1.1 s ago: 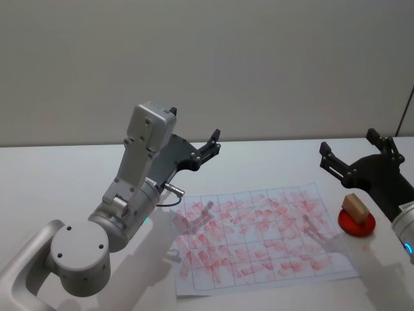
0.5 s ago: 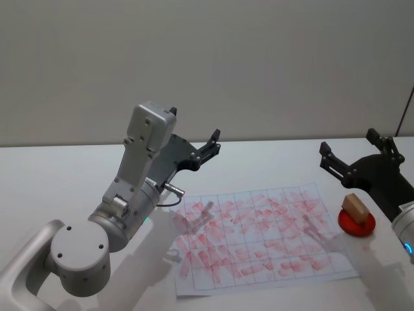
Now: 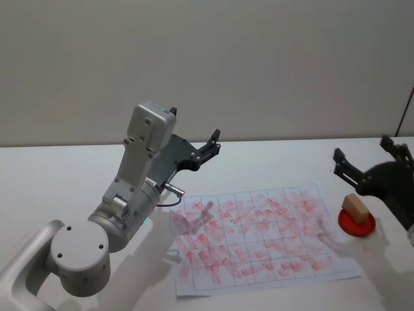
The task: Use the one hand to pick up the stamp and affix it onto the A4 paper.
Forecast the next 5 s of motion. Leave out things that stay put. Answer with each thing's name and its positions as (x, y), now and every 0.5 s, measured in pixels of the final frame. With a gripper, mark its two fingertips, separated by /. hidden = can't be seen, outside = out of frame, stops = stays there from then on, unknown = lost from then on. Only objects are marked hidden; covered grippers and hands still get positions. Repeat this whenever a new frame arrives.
wooden block stamp: (355, 209) (355, 209) (355, 209) (355, 209) (355, 209) (353, 208) (349, 203) (330, 187) (300, 197) (274, 209) (271, 224)
robot's right gripper: (336, 155)/(380, 142) (380, 189)/outside (371, 204)/(411, 194) (348, 210)/(384, 199) (341, 211)/(367, 202) (347, 209)/(357, 206) (346, 205)/(355, 201) (327, 183)/(335, 178) (293, 185)/(299, 179) (271, 213)/(276, 207) (268, 233)/(273, 227)

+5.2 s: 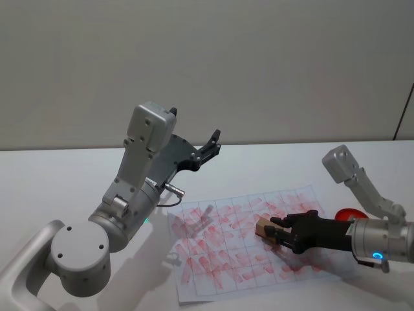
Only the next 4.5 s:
wooden block stamp: (269, 231) (268, 218) (272, 178) (300, 154) (336, 165) (354, 192) (357, 200) (357, 207) (355, 211) (355, 211)
robot's right gripper: (267, 236)/(272, 229) (265, 226)/(270, 219) (268, 186)/(274, 179) (295, 161)/(302, 154) (330, 172)/(338, 167) (349, 199)/(357, 195) (353, 210)/(361, 206) (349, 211)/(361, 205) (341, 214)/(367, 201) unknown

